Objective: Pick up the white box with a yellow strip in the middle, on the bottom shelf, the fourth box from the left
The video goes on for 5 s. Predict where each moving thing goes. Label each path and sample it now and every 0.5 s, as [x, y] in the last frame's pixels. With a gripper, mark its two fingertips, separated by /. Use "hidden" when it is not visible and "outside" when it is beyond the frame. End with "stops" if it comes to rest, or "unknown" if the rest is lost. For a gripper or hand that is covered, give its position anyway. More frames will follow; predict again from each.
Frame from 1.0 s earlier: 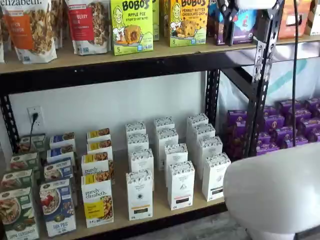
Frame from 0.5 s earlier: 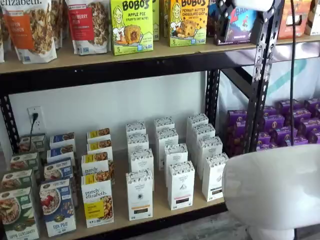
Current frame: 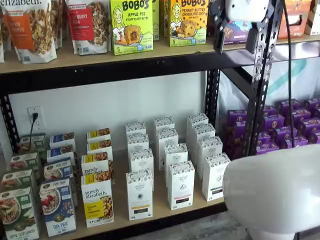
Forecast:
gripper: [219, 49]/[248, 50] [208, 69]/[237, 68] [198, 88]/[225, 87] [193, 105]/[219, 102] [181, 119]/[206, 115] [171, 128]/[196, 125] [166, 139]/[190, 136] [162, 152]/[185, 148] [159, 161]/[182, 157] [158, 166]/[179, 162] [156, 173]/[177, 169]

